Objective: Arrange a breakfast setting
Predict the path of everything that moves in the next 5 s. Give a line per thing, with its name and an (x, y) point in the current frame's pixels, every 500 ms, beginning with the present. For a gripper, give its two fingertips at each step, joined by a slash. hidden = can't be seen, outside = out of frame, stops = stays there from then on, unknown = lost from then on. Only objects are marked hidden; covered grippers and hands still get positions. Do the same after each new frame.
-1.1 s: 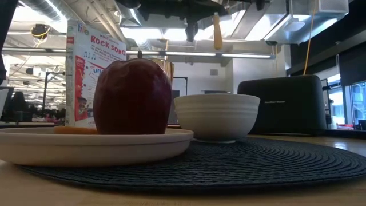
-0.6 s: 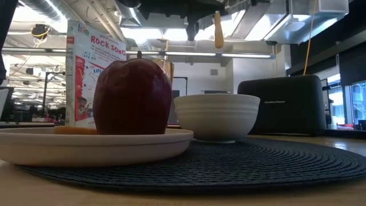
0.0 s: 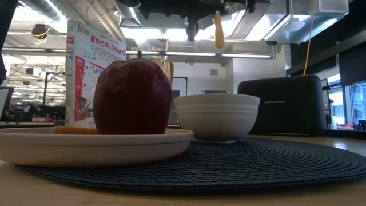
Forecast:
spoon with yellow handle: (218, 23) (230, 8) (293, 60) (300, 111) (304, 140) (305, 146) stops
robot's left gripper: (224, 6)/(224, 6) (221, 4)/outside (209, 5)/outside (209, 13)/(210, 3) (209, 13)/(210, 3) (206, 8)/outside outside outside (128, 6)/(128, 6) (109, 20)/(109, 20) (101, 37)/(101, 37)
robot's right gripper: outside outside (258, 55)/(258, 55) (271, 107)/(271, 107) (266, 124)/(266, 125) (254, 97)/(259, 108) (244, 3)/(243, 8) outside outside (303, 12)/(303, 12) (293, 23)/(293, 23)

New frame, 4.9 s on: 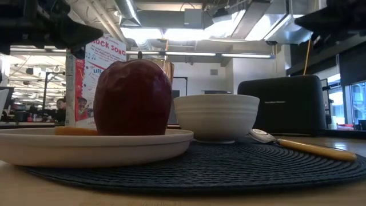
robot's left gripper: (102, 33)/(102, 33) (97, 37)/(97, 37) (95, 41)/(95, 41) stops
robot's right gripper: (295, 20)/(295, 20) (291, 40)/(291, 40) (291, 51)/(291, 51) (287, 59)/(287, 59) stops

